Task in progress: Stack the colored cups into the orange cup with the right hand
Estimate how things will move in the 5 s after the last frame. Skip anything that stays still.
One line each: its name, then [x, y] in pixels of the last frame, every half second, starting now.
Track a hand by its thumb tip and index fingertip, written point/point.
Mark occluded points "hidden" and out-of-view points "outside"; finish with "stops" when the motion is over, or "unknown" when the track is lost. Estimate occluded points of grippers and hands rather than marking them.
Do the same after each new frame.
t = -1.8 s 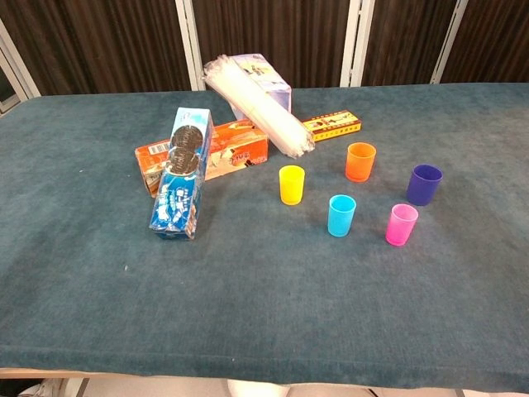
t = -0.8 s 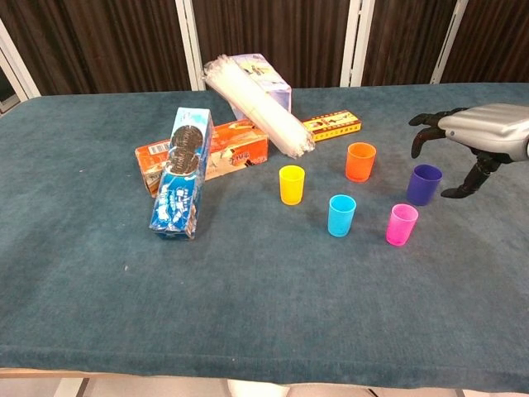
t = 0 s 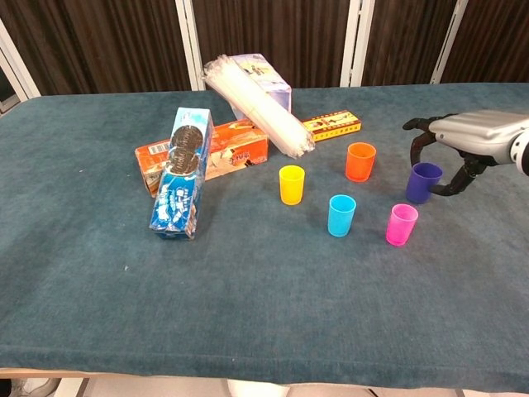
dark purple cup: [423, 183] [396, 108] [376, 132] [364, 154] hidden hidden hidden [360, 161] stops
yellow cup: [292, 184] [292, 184] [292, 184] [292, 184] [292, 184] [292, 184] [292, 178] [343, 122] [357, 131] [360, 160] [360, 160]
right robot hand: [431, 189]/[414, 166] [403, 116]/[393, 87] [381, 140]/[371, 113] [360, 153]/[340, 109] [323, 170]/[299, 127] [301, 187]/[285, 160] [293, 184]/[283, 161] [342, 127]/[334, 103] [359, 130]/[346, 97] [364, 151]/[344, 108] [363, 195]/[320, 139]

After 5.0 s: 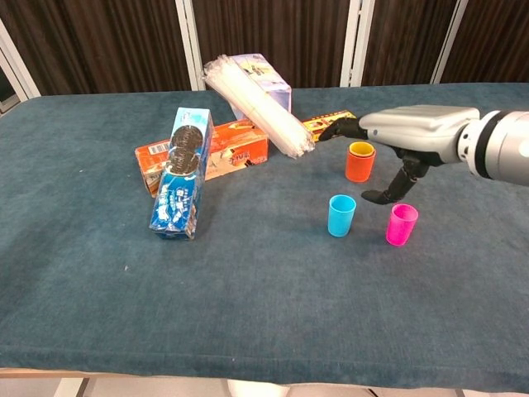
light blue cup: [341, 215] [341, 215] [341, 215] [348, 141] [368, 126] [364, 144] [361, 153] [360, 159] stops
pink cup: [402, 224] [402, 224] [402, 224] [402, 224] [402, 224] [402, 224] [402, 224] [402, 224] [402, 224] [399, 213] [384, 155]
right robot hand: [363, 195]/[320, 139] [355, 227]/[323, 196] [341, 223]/[326, 208] [346, 149]/[337, 132] [365, 133]/[358, 117] [362, 147]/[353, 128] [398, 184]/[366, 143] [432, 221]/[383, 165] [418, 229]/[388, 203] [408, 218]/[391, 199] [393, 160]/[380, 139]

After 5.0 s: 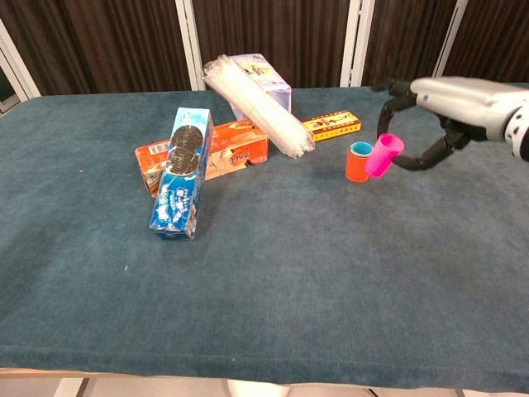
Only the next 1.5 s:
pink cup: [384, 155] [372, 110] [367, 129] [363, 148]
right robot hand: [393, 160]/[380, 139] [377, 114]/[371, 93] [371, 132]/[366, 112] [377, 142]/[364, 101]

